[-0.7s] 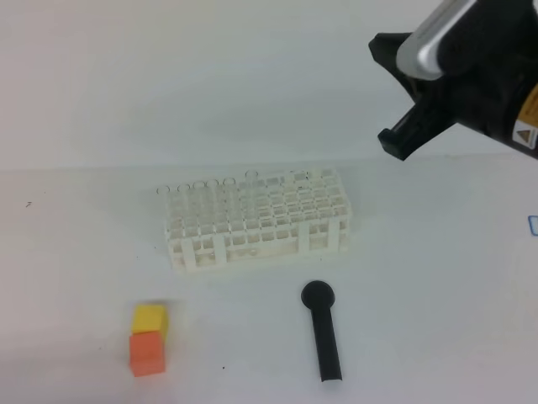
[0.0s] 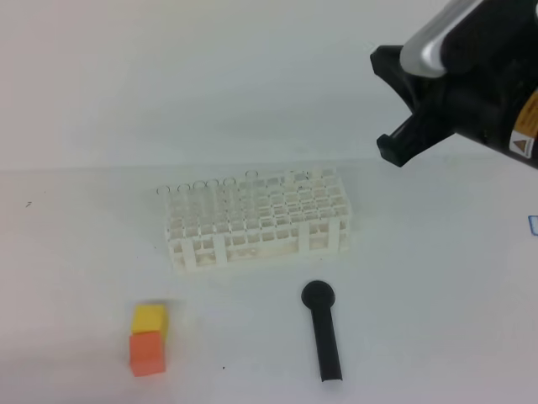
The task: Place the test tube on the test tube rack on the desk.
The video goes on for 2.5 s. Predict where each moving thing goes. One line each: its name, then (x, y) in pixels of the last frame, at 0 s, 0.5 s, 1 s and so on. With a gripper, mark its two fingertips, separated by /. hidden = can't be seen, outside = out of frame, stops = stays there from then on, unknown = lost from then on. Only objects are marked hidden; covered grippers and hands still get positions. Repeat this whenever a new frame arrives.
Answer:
black robot gripper: (376, 59)/(386, 150) (427, 120)/(421, 184) outside outside outside outside

